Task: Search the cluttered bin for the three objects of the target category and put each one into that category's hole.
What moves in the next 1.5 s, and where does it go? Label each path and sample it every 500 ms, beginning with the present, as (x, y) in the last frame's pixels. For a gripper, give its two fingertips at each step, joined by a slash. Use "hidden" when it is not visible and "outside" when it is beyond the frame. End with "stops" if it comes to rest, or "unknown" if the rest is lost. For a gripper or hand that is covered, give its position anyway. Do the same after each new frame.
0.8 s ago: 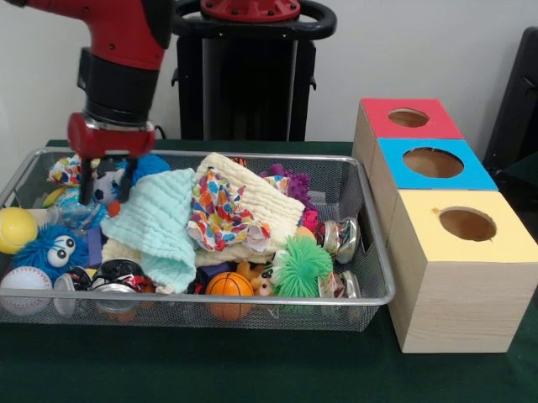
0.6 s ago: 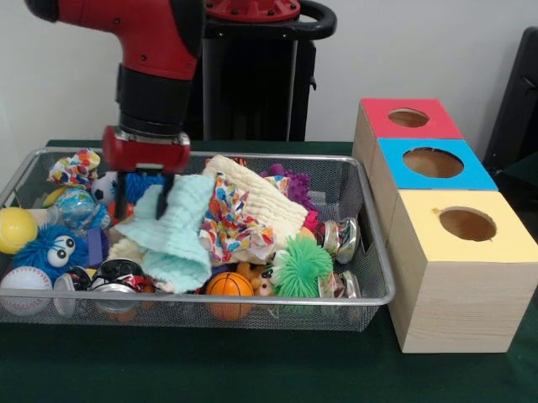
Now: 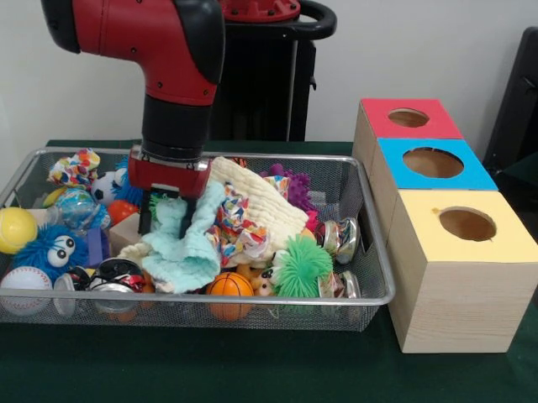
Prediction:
mint green cloth: (183, 239) (179, 238) (172, 232) (171, 231)
gripper: (175, 239)/(145, 235) (167, 239)/(137, 233) (126, 175)/(97, 166) (81, 155)/(49, 149)

